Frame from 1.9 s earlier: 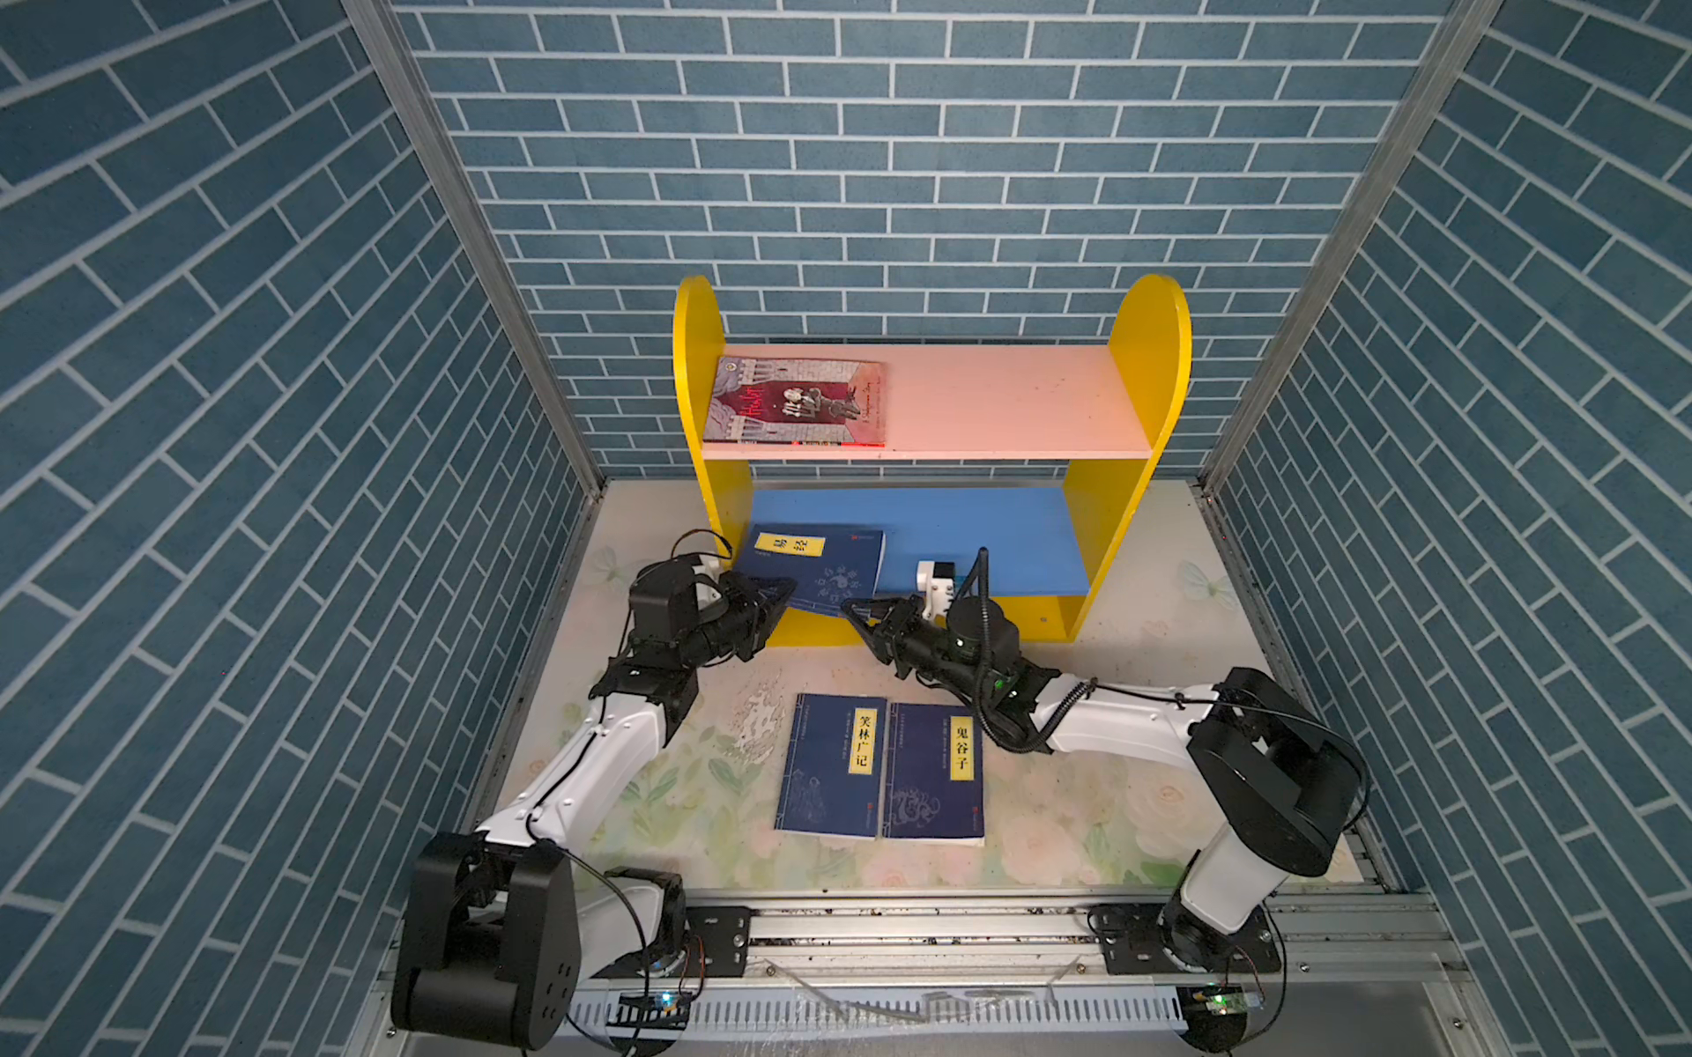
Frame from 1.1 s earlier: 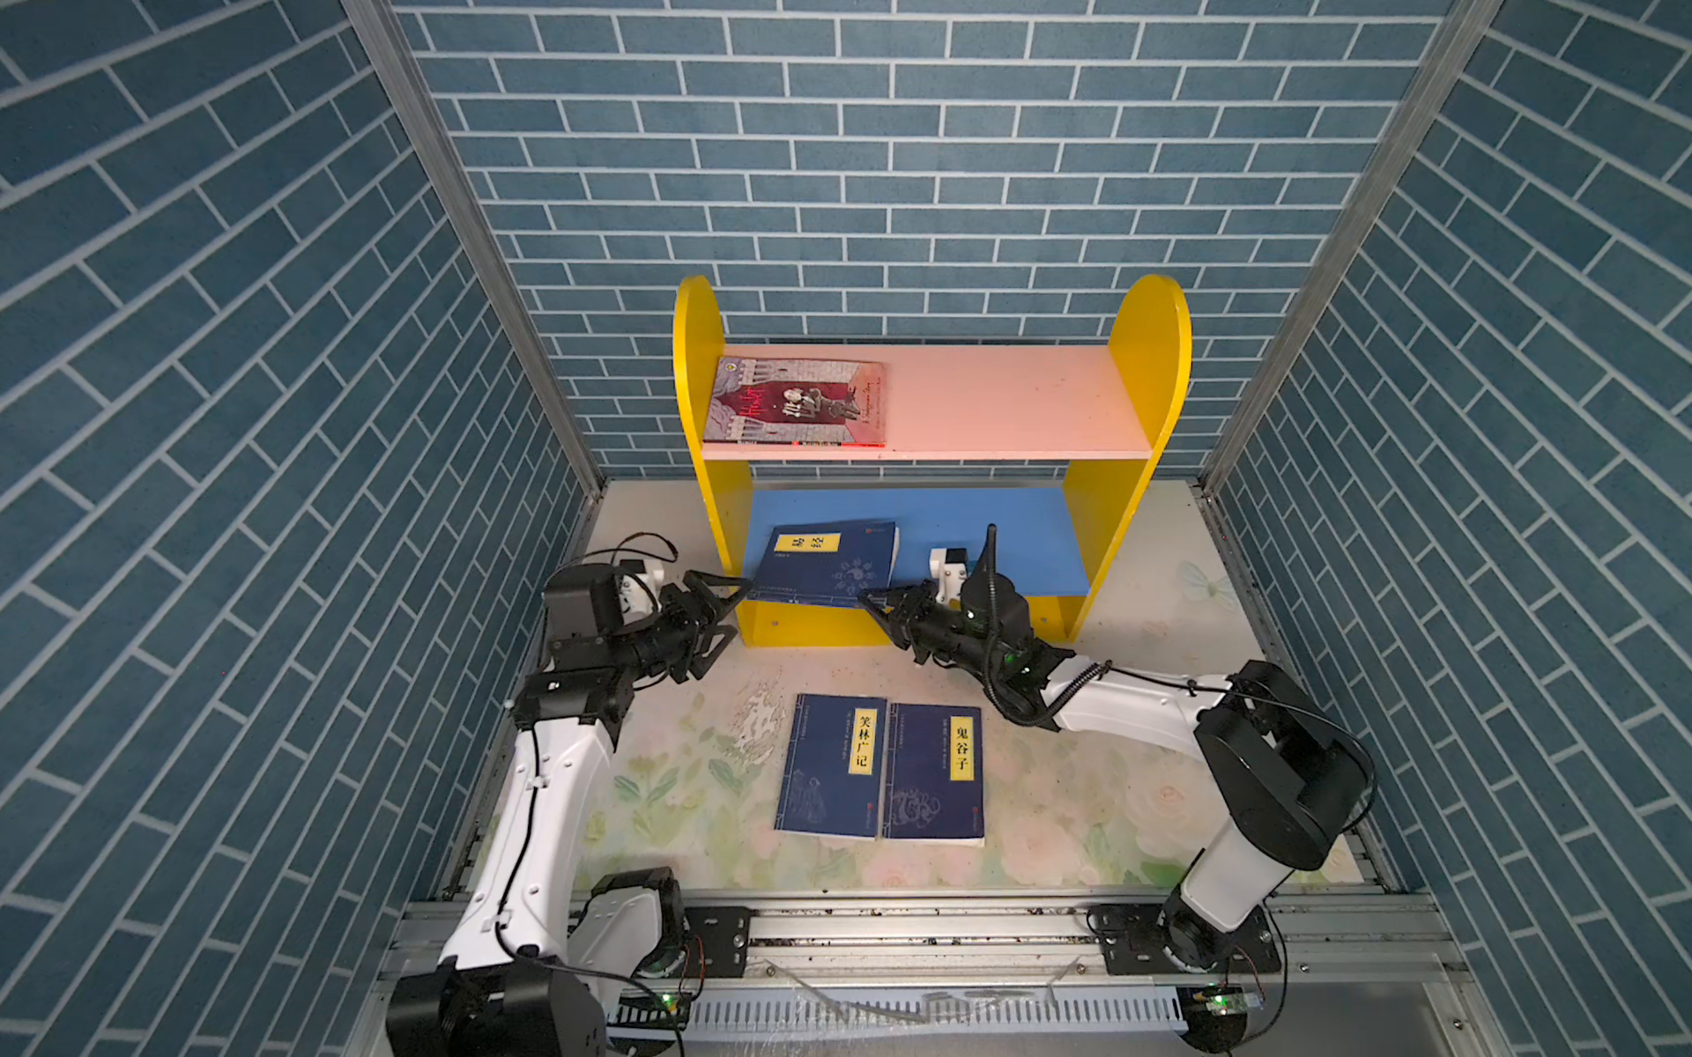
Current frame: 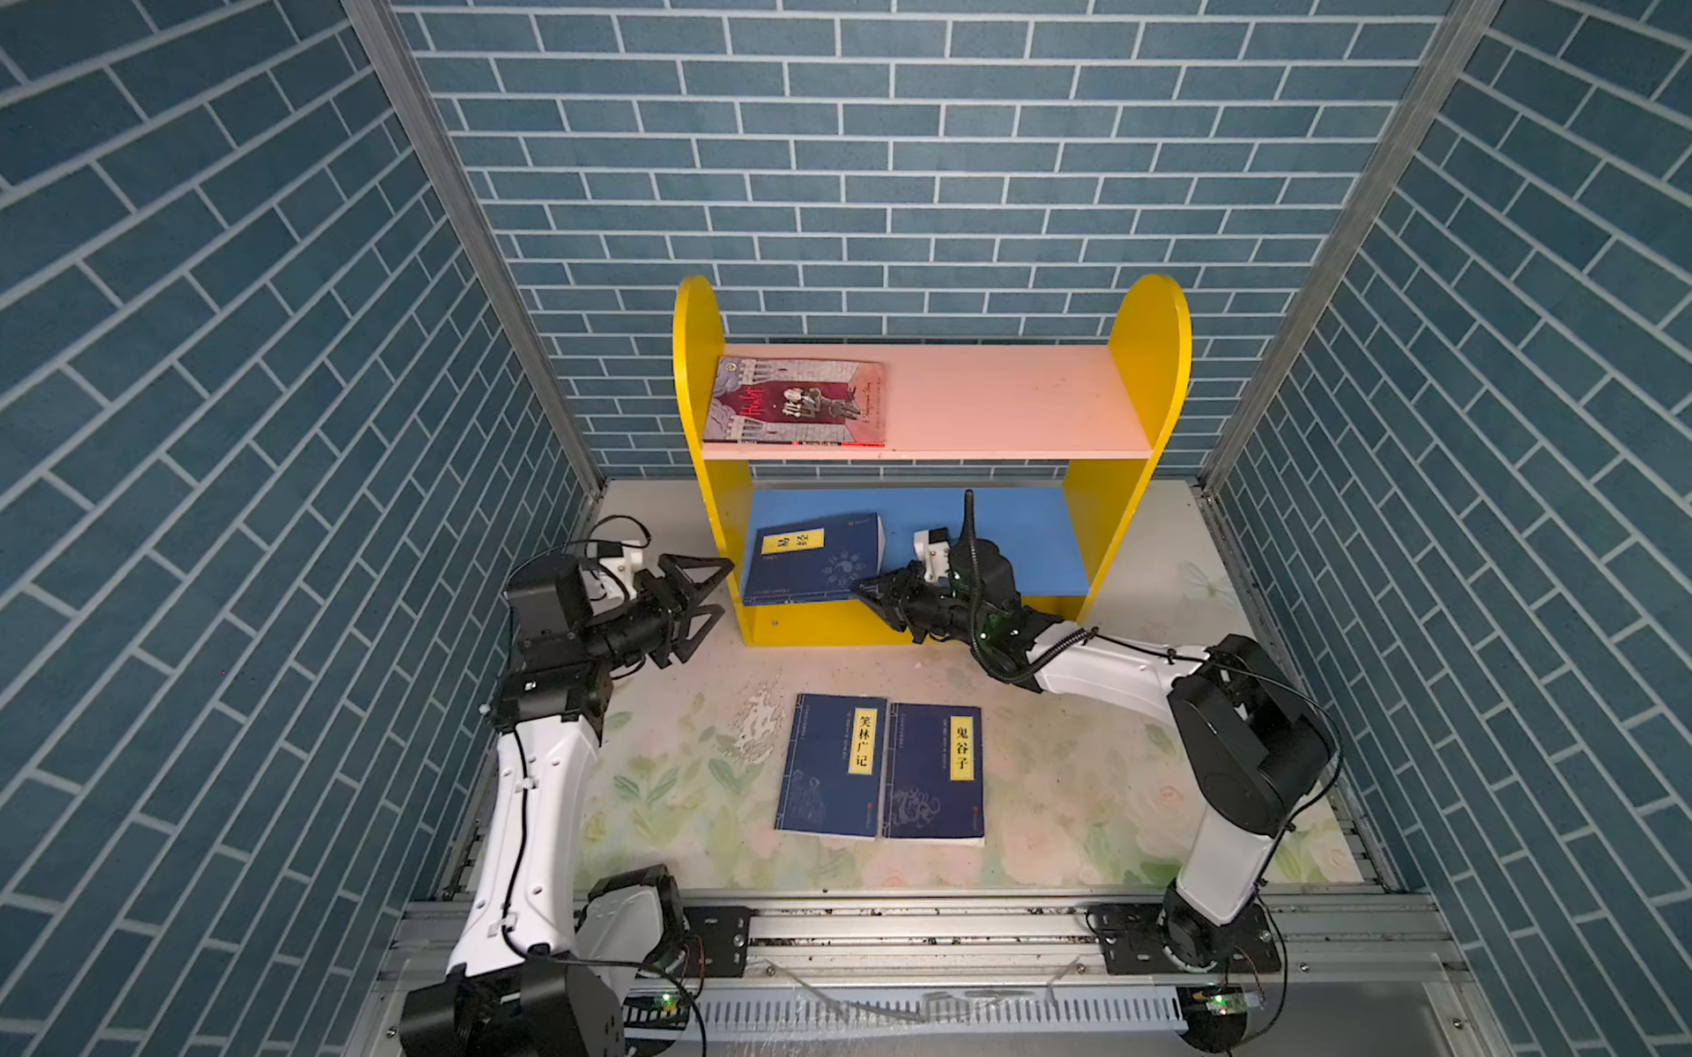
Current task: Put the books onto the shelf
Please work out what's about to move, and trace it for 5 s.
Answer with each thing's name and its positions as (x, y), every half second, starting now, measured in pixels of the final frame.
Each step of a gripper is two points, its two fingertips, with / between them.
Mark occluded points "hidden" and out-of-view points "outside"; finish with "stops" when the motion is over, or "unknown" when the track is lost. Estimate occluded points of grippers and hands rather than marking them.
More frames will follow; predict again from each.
robot's right gripper: (854, 585)/(856, 588) (854, 579)/(855, 583) (851, 576)/(860, 592) (851, 576)/(866, 598) (862, 572)/(882, 596) (868, 582)/(888, 604) (860, 581)/(879, 603) (835, 601)/(855, 618) stops

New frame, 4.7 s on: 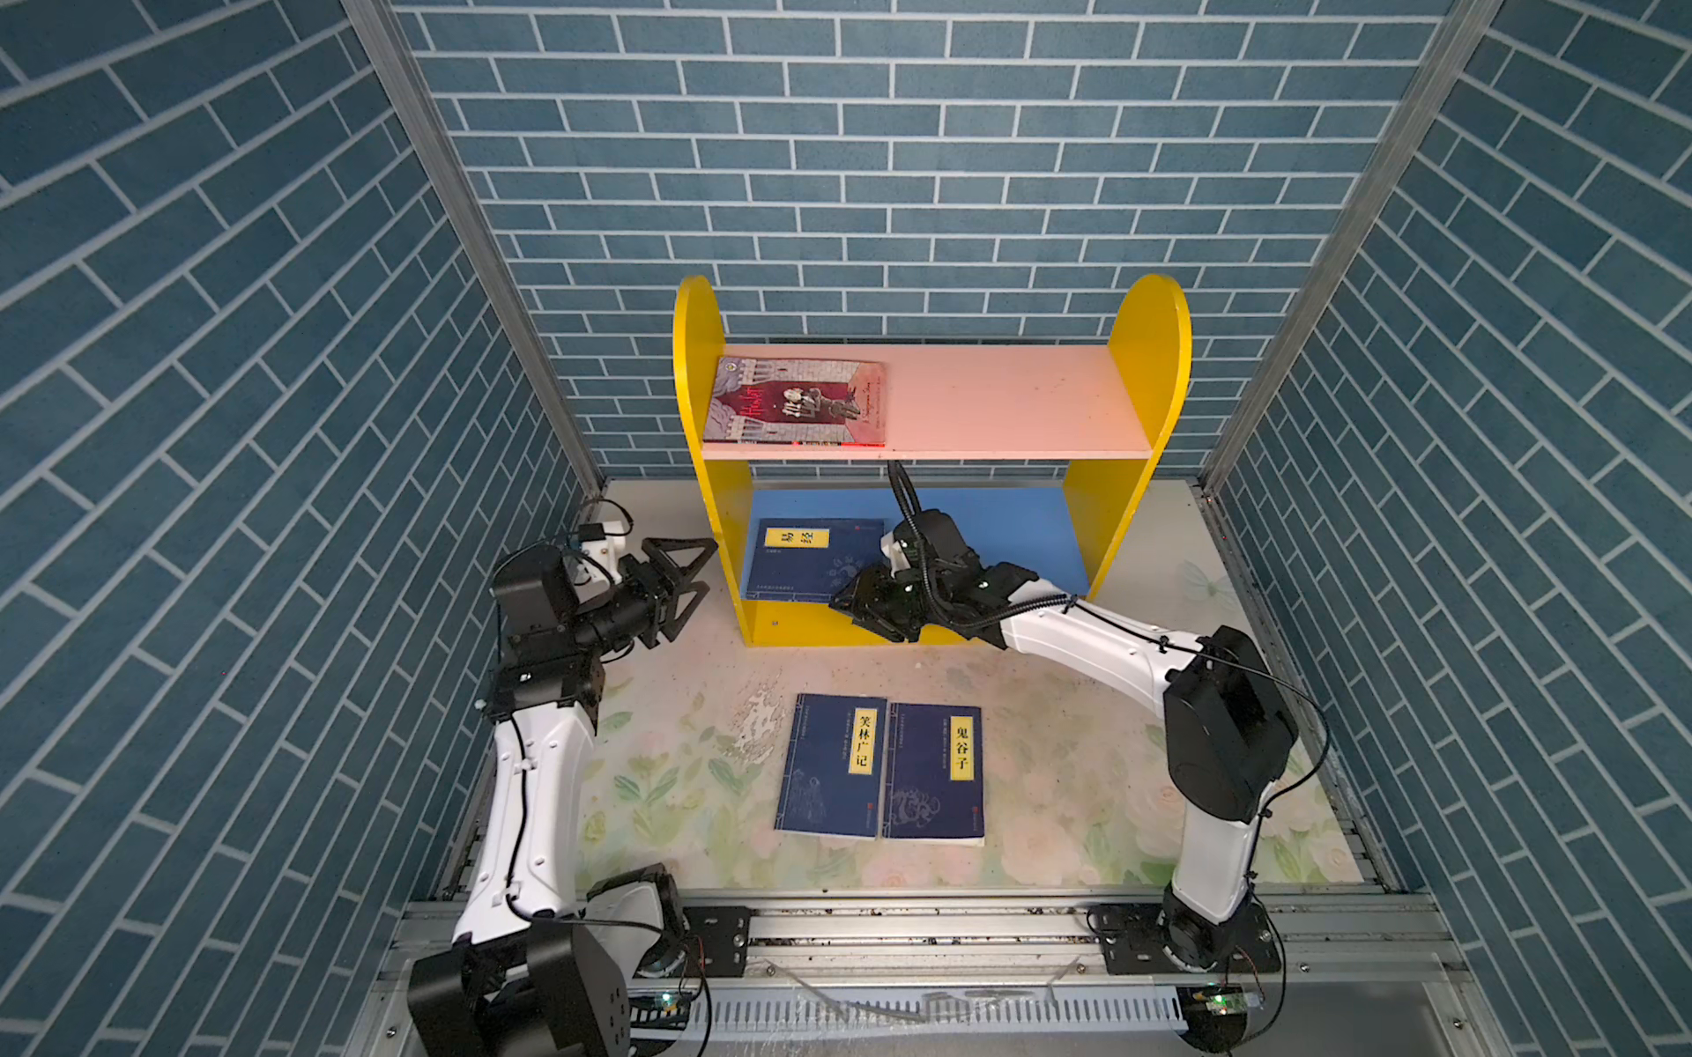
robot's left gripper: (705, 582)/(713, 544) (703, 580)/(709, 541) (702, 579)/(708, 540) (700, 577)/(707, 539) (701, 580)/(709, 544) (704, 583)/(712, 548) (704, 583)/(711, 547) (703, 582)/(711, 546) (703, 582)/(711, 546) (681, 602)/(700, 556) (724, 699)/(748, 649)
robot's right gripper: (831, 603)/(853, 617) (832, 597)/(854, 610) (832, 596)/(854, 608) (833, 598)/(857, 608) (852, 595)/(876, 605) (872, 570)/(896, 582) (866, 571)/(889, 582) (852, 564)/(873, 576) (854, 561)/(876, 573) (891, 565)/(915, 578) (939, 647)/(966, 657)

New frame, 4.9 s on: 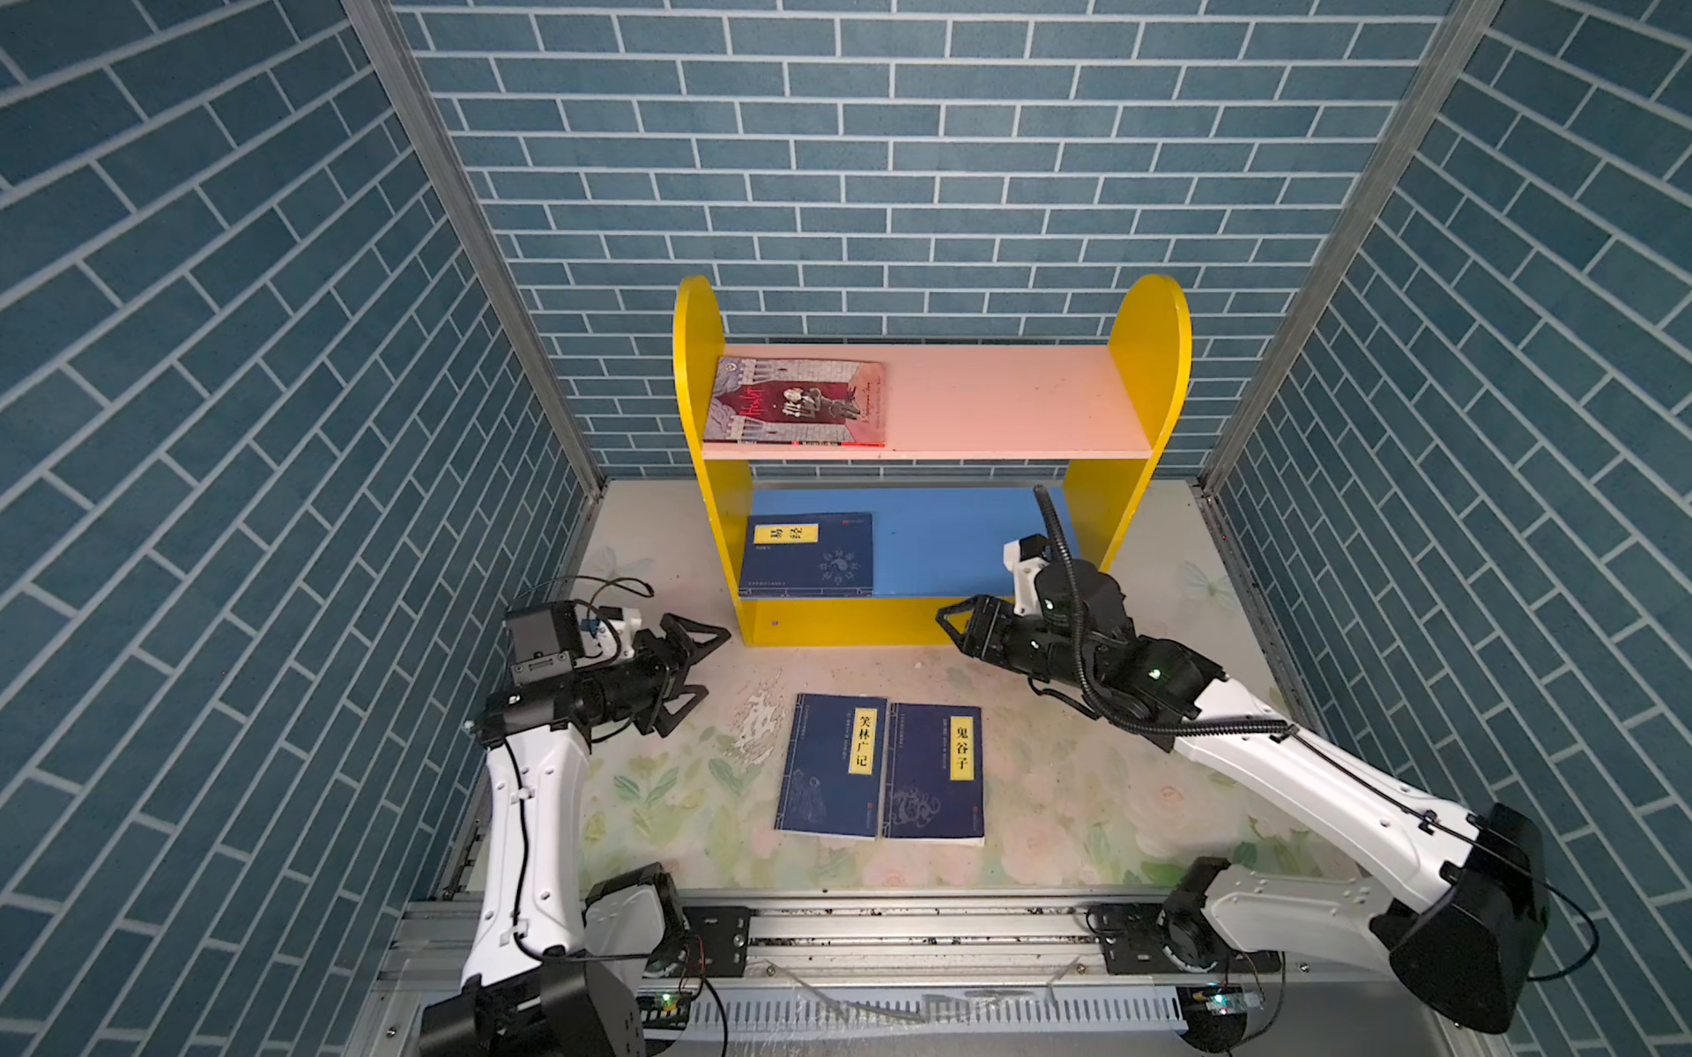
robot's left gripper: (708, 687)/(728, 635) (762, 743)/(802, 704) (782, 775)/(827, 746) (787, 789)/(830, 764) (799, 778)/(837, 754) (806, 779)/(845, 755) (814, 776)/(852, 751) (787, 769)/(832, 752) (785, 791)/(832, 769) (794, 793)/(839, 770) (801, 792)/(846, 767)
robot's right gripper: (940, 616)/(966, 626) (924, 729)/(951, 741) (894, 745)/(920, 758) (877, 762)/(904, 775) stops

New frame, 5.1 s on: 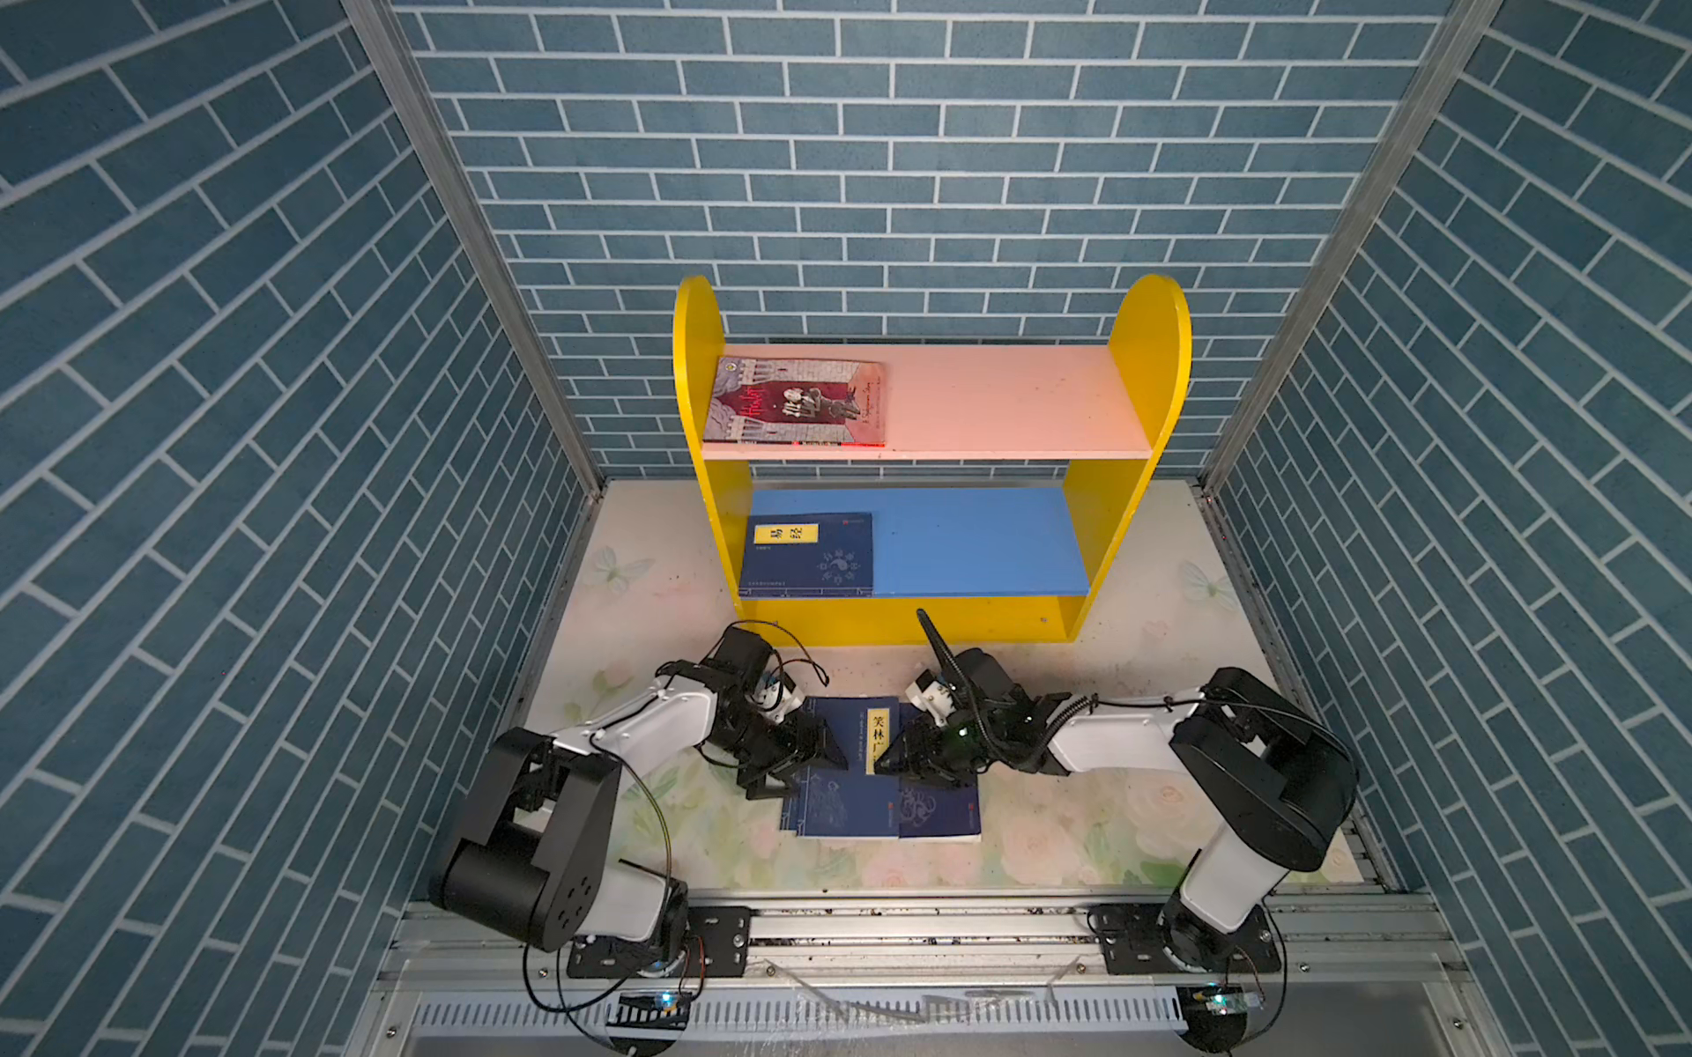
navy book with four-character yellow label: (851, 766) (859, 764) (870, 758) (885, 756) (884, 739) (875, 728) (859, 708) (844, 672) (824, 616) (821, 602) (818, 589)
robot's left gripper: (802, 790)/(847, 766) (811, 780)/(854, 758) (821, 774)/(861, 754) (814, 737)/(855, 728) (807, 717)/(836, 704) (824, 715)/(840, 699) (840, 684)/(844, 675) (830, 651)/(832, 648) (794, 581)/(797, 578) stops
robot's right gripper: (876, 772)/(898, 781) (878, 771)/(904, 780) (878, 771)/(889, 779) (902, 779)/(904, 780) (908, 744)/(910, 744) (900, 740)/(902, 740) (883, 718)/(885, 719) (903, 663)/(917, 675) (927, 661)/(938, 676) (873, 660)/(885, 674) (856, 636)/(863, 650)

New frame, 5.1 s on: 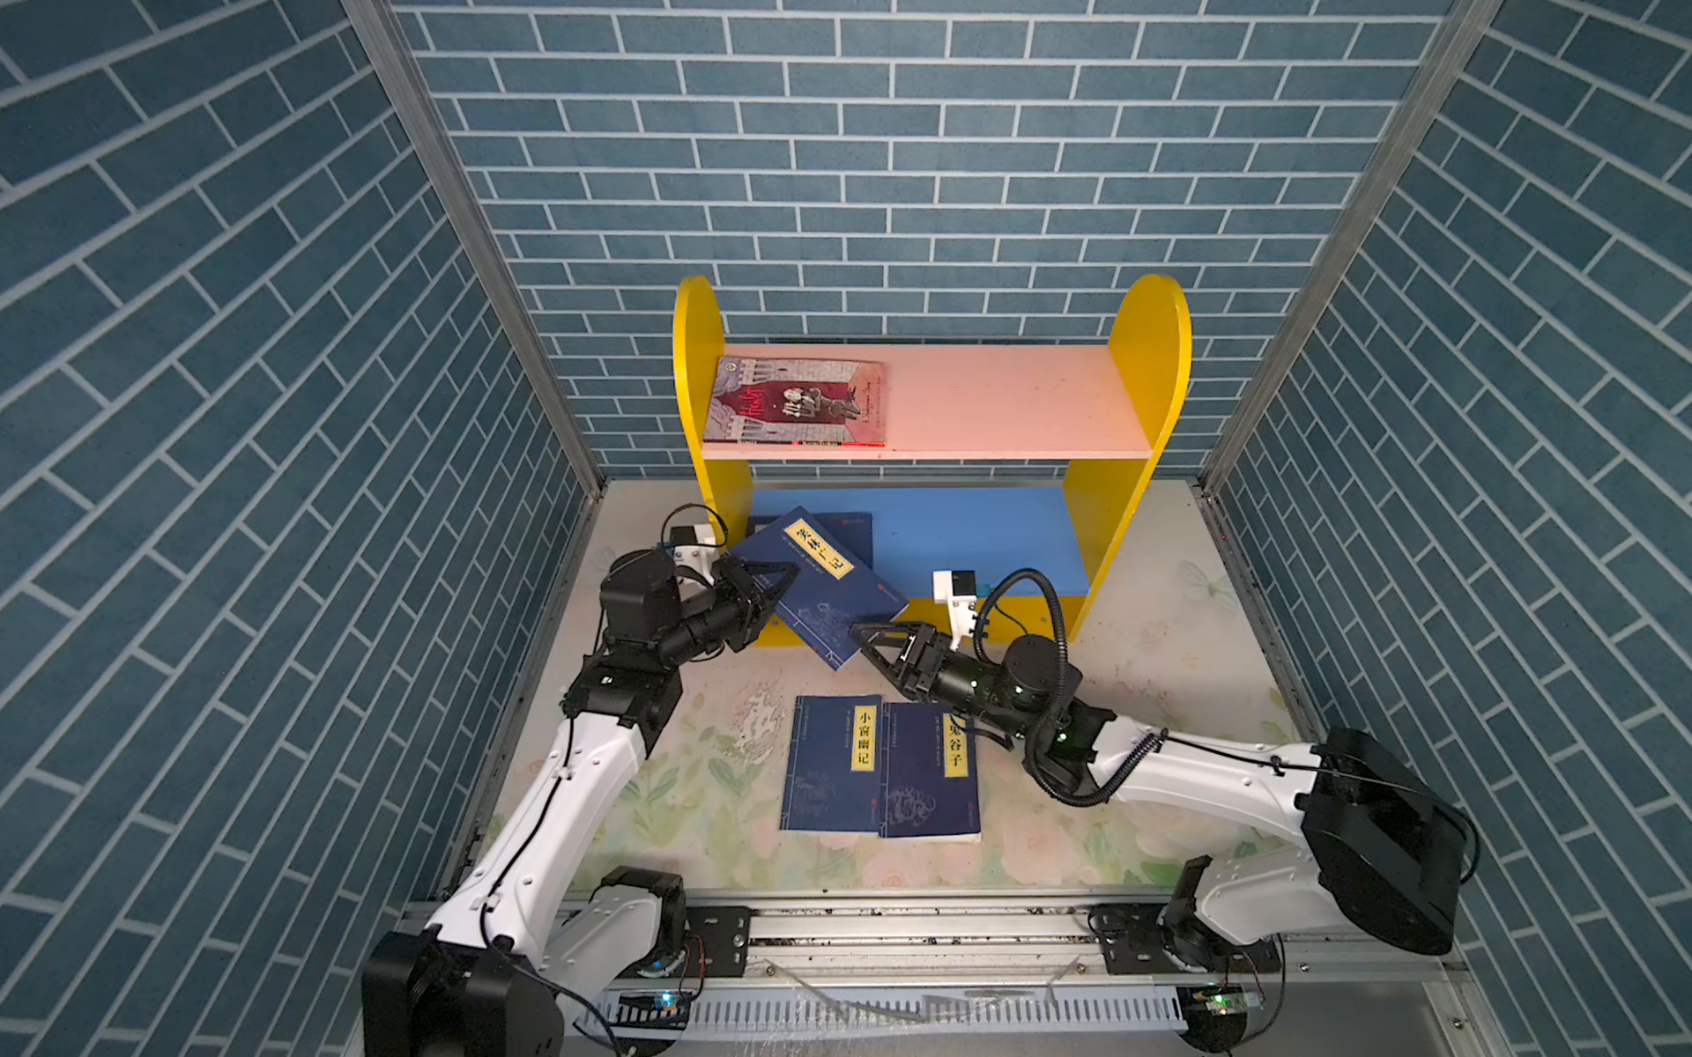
navy book with four-character yellow label: (817, 587) (818, 585) (825, 586) (831, 589) (828, 581) (822, 584) (824, 575) (824, 559) stops
robot's left gripper: (794, 572)/(796, 568) (794, 574)/(795, 570) (789, 603)/(800, 570) (811, 610)/(822, 578) (823, 608)/(831, 587) (824, 600)/(825, 595) (826, 591)/(827, 586) (802, 612)/(813, 581) (777, 633)/(791, 600) stops
robot's right gripper: (852, 629)/(858, 643) (844, 623)/(846, 629) (862, 611)/(862, 613) (862, 626)/(863, 628) (861, 608)/(861, 610) (854, 599)/(859, 615) (863, 593)/(867, 606) (872, 587)/(873, 589) (867, 580)/(868, 583) (869, 581)/(871, 584) (862, 566)/(867, 574)

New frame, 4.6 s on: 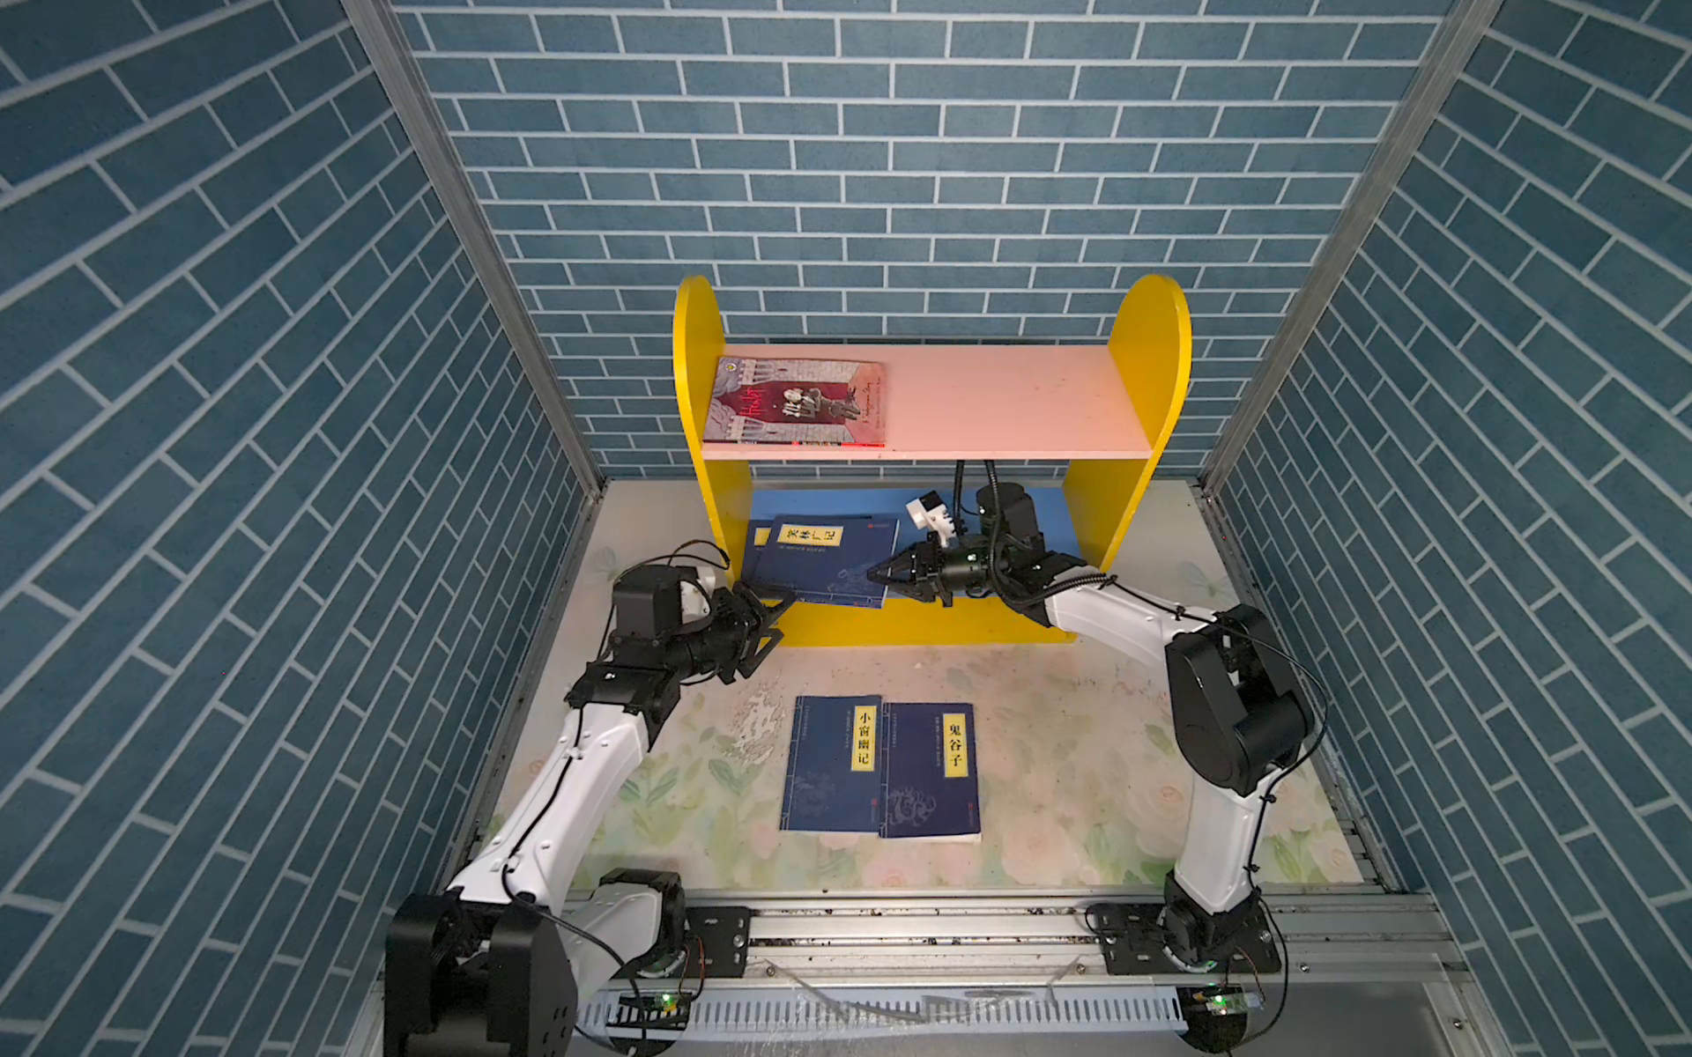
robot's left gripper: (781, 630)/(794, 596) (784, 627)/(796, 593) (787, 619)/(798, 584) (788, 615)/(798, 581) (787, 613)/(797, 578) (787, 613)/(797, 578) (787, 612)/(797, 577) (773, 589)/(791, 562) (775, 597)/(795, 569) stops
robot's right gripper: (868, 576)/(870, 578) (861, 562)/(869, 573) (868, 558)/(883, 575) (880, 560)/(901, 574) (878, 552)/(899, 564) (870, 539)/(891, 552) (865, 530)/(886, 544) (890, 553)/(914, 565) stops

